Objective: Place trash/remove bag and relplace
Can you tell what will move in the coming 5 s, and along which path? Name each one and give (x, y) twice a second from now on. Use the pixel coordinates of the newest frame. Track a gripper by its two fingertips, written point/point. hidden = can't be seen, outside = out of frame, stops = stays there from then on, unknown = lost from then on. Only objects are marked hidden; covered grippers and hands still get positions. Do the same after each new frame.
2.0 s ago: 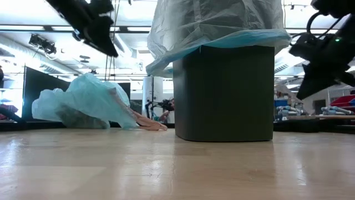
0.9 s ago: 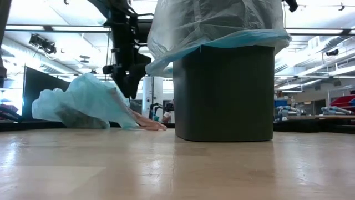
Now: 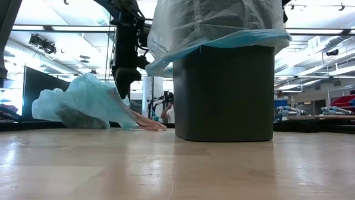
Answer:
robot's left gripper: (121, 94)/(124, 98) (112, 102)/(113, 106) (115, 96)/(116, 100) (114, 93)/(114, 98) (109, 95)/(110, 100) (87, 105)/(87, 105) (98, 89)/(98, 89) (122, 64)/(122, 64) (109, 91)/(112, 96) (97, 102)/(100, 111) (109, 117)/(110, 117)

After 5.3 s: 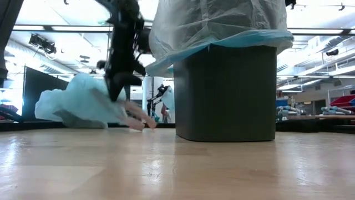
light blue filled trash bag: (87, 103) (96, 87) (101, 82) (107, 80) (112, 78) (112, 79) (109, 88) (106, 97) (103, 104) stops
robot's left gripper: (112, 105)/(112, 105) (143, 47)/(143, 47) (147, 32)/(147, 32) (153, 31)/(153, 31) (151, 21)/(151, 21) (147, 23)/(147, 23) (135, 27)/(135, 27) (127, 56)/(127, 56) (115, 104)/(115, 104) (118, 100)/(120, 100) (126, 79)/(137, 79)
robot's right gripper: (244, 19)/(244, 19) (244, 16)/(244, 16) (210, 15)/(210, 15) (176, 7)/(176, 7) (157, 26)/(157, 26) (147, 25)/(148, 27) (156, 20)/(159, 30) (208, 14)/(212, 19) outside outside outside

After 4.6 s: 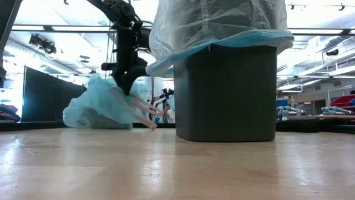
robot's left gripper: (122, 96)/(125, 97) (127, 74)/(139, 73) (147, 44)/(160, 37) (161, 6)/outside (141, 2)/outside (121, 8)/outside (118, 30)/(128, 16) (122, 31)/(124, 21) (108, 44)/(110, 34) (104, 57)/(105, 46) (103, 60)/(103, 51)
robot's right gripper: outside outside (256, 16)/(260, 22) (262, 13)/(263, 15) outside outside (311, 7)/(311, 7) (300, 5)/(300, 5) (285, 11)/(285, 11) (279, 31)/(279, 31) (279, 43)/(279, 43)

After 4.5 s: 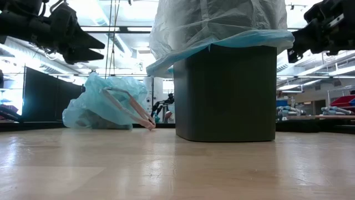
robot's left gripper: (104, 57)/(105, 46) (103, 60)/(103, 51) (104, 70)/(102, 60) (103, 64)/(92, 47) (96, 56)/(82, 38) (96, 55)/(82, 39) (94, 54)/(73, 37) (95, 54)/(76, 36) (95, 54)/(78, 38) (96, 52)/(78, 35) (96, 51)/(78, 35)
robot's right gripper: (279, 31)/(279, 31) (279, 43)/(279, 43) (281, 51)/(281, 51) (283, 44)/(283, 44) (279, 44)/(279, 44) (270, 42)/(270, 42) (280, 4)/(280, 4) (285, 48)/(285, 48) (286, 62)/(286, 62) stops

